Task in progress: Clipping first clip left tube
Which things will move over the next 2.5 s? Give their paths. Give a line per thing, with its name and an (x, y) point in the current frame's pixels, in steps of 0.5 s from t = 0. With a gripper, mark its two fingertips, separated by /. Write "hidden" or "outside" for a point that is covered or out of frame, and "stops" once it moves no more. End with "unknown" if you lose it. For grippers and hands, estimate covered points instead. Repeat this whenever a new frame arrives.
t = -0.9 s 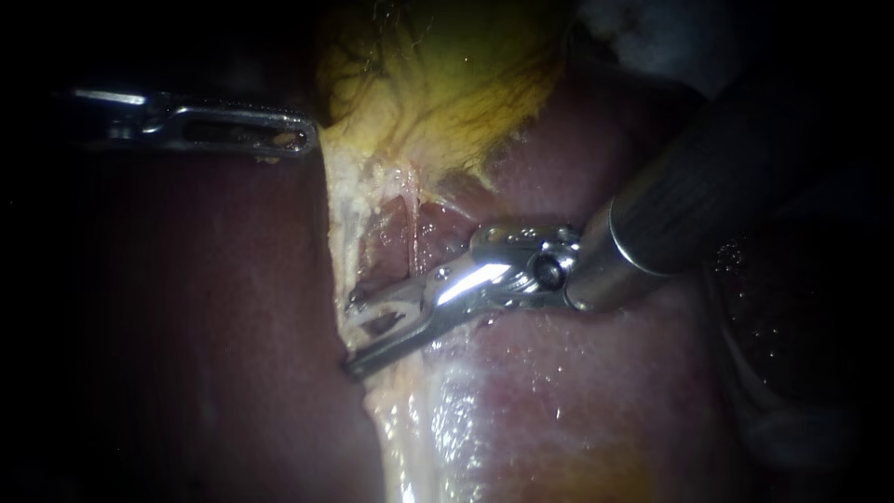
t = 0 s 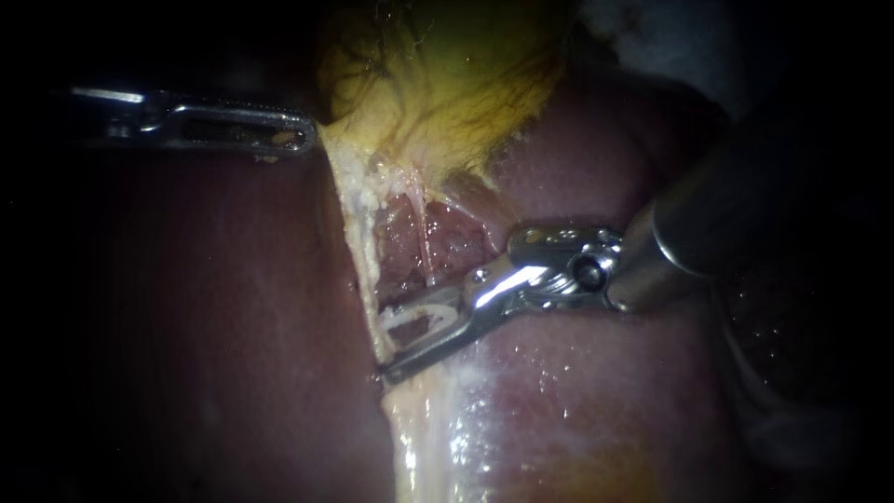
white surgical clip: (416, 326) (415, 318) (414, 310) (393, 334) (384, 357) (381, 355)
right gripper: (384, 379)/(377, 316) (383, 368)/(374, 308) (383, 357)/(371, 301) (372, 383)/(353, 327) (355, 396)/(338, 355) (342, 383)/(334, 359)

